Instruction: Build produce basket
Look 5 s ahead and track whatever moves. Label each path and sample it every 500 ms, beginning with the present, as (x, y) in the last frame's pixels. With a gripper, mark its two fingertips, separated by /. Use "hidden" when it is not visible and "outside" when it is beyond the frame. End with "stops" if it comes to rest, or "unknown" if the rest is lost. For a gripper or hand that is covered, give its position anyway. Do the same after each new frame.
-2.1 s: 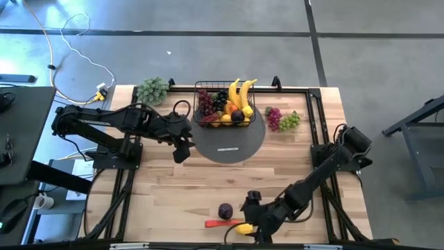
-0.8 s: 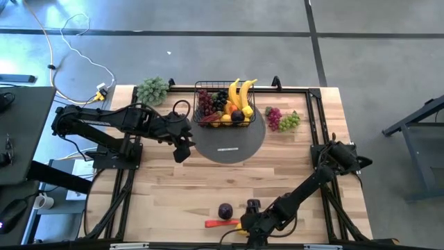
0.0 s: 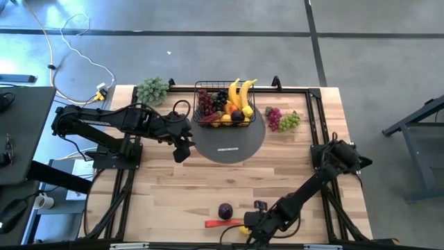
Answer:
yellow lemon: (248, 230) (246, 216) (241, 181) (235, 141) (230, 112) (226, 109) (224, 112) (223, 115) stops
robot's left gripper: (192, 136)/(195, 144) (193, 136)/(195, 143) (193, 134)/(196, 142) (193, 134)/(195, 142) (193, 125)/(196, 133) (189, 109)/(193, 116) (186, 103)/(191, 109) (188, 105)/(192, 112) (190, 112)/(194, 120) (183, 118)/(189, 129) (192, 141)/(195, 153)
robot's right gripper: (250, 234)/(250, 228) (247, 222)/(249, 216) (240, 187)/(243, 183) (234, 147)/(238, 143) (228, 119)/(231, 115) (223, 115)/(226, 111) (224, 116)/(226, 111) (224, 115)/(229, 108) (226, 115)/(232, 108) (230, 129)/(237, 122) (231, 143)/(239, 137)

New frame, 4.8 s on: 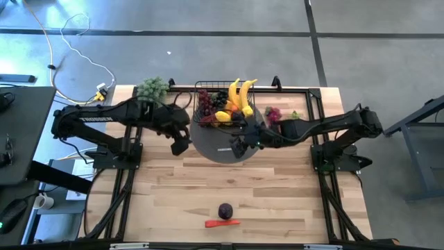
red-orange carrot: (223, 223) (223, 223) (223, 223) (223, 223) (223, 223) (223, 223) (223, 224) (223, 226) (224, 222) (227, 201) (228, 161)
robot's left gripper: (187, 131)/(191, 142) (196, 158)/(198, 172) (204, 184)/(204, 199) (207, 199)/(208, 213) (211, 210)/(212, 224) (212, 214)/(213, 229) (211, 217)/(211, 228) (211, 224)/(210, 228) (213, 222)/(212, 225) (215, 200)/(214, 204) (219, 165)/(219, 168)
robot's right gripper: (230, 139)/(238, 133) (232, 145)/(240, 140) (233, 146)/(241, 140) (234, 147)/(242, 141) (235, 147)/(243, 141) (236, 147)/(244, 141) (237, 147)/(245, 142) (239, 147)/(247, 142) (240, 145)/(249, 139) (247, 134)/(257, 131) (252, 126)/(262, 123)

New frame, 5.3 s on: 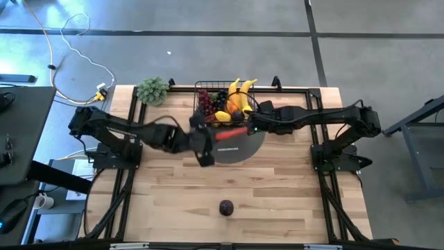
red-orange carrot: (229, 134) (224, 121) (219, 109) (214, 106) (213, 111) (214, 114) (209, 115) (206, 116) stops
robot's left gripper: (219, 137)/(219, 140) (213, 111)/(215, 113) (210, 108)/(212, 110) (204, 112)/(206, 114) (203, 117)/(205, 120) (202, 117)/(206, 123) (196, 110)/(201, 117) (198, 109)/(202, 115) (196, 98)/(201, 105) (179, 100)/(184, 107) (178, 106)/(183, 112)
robot's right gripper: (255, 121)/(265, 118) (264, 107)/(274, 103) (273, 105)/(282, 101) (276, 106)/(285, 102) (274, 111)/(282, 107) (274, 111)/(281, 107) (272, 109)/(280, 107) (270, 110)/(279, 108) (271, 116)/(279, 115) (271, 118)/(277, 117) (275, 114)/(275, 114)

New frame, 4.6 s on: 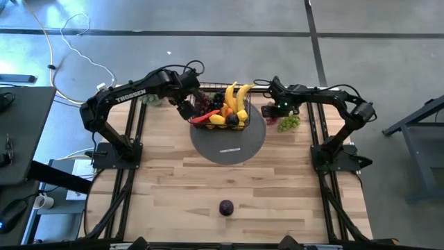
purple grape bunch: (272, 114) (274, 110) (276, 102) (268, 86) (245, 74) (228, 88) (220, 97) (218, 100) stops
robot's left gripper: (179, 100)/(184, 106) (179, 107)/(184, 113) (183, 110)/(189, 115) (185, 112)/(191, 117) (185, 104)/(191, 109) (180, 98)/(187, 104) (180, 98)/(186, 104) (180, 97)/(186, 104) (181, 99)/(187, 105) (184, 108)/(189, 115) (187, 120)/(192, 127)
robot's right gripper: (272, 117)/(275, 117) (277, 113)/(277, 113) (278, 106)/(278, 106) (269, 91)/(269, 91) (245, 80)/(246, 79) (229, 92)/(229, 91) (223, 99)/(224, 99) (221, 102)/(222, 101) (218, 100)/(224, 94) (220, 105)/(226, 99) (235, 110)/(240, 103)

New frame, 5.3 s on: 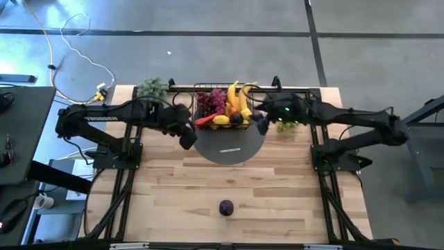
robot's left gripper: (188, 128)/(194, 134) (188, 139)/(194, 145) (196, 146)/(202, 150) (201, 152)/(207, 156) (202, 154)/(208, 158) (202, 155)/(208, 159) (209, 166)/(215, 172) (216, 180)/(218, 189) (223, 194)/(220, 205) (226, 198)/(221, 209) (230, 198)/(220, 216)
robot's right gripper: (249, 115)/(253, 108) (264, 128)/(267, 121) (276, 134)/(277, 127) (282, 137)/(283, 130) (278, 138)/(279, 131) (275, 142)/(276, 135) stops

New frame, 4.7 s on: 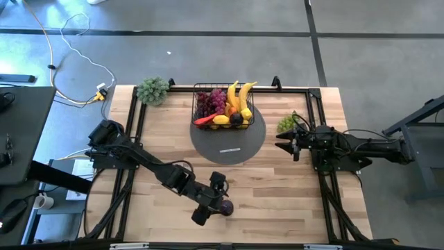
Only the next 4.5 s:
dark purple plum: (226, 208) (226, 208) (226, 208) (226, 208) (228, 206) (232, 195) (239, 161) (235, 122) (230, 107) (228, 107)
robot's left gripper: (228, 198)/(221, 213) (230, 199)/(220, 217) (232, 199)/(221, 217) (232, 201)/(222, 218) (230, 203)/(225, 213) (234, 194)/(232, 205) (240, 157)/(241, 167) (235, 115)/(240, 123) (227, 102)/(233, 109) (227, 102)/(232, 110)
robot's right gripper: (275, 143)/(276, 137) (275, 143)/(276, 137) (275, 144)/(276, 138) (275, 144)/(276, 138) (275, 144)/(276, 138) (275, 144)/(276, 138) (275, 145)/(277, 139) (275, 145)/(277, 139) (275, 144)/(277, 139) (276, 133)/(278, 130)

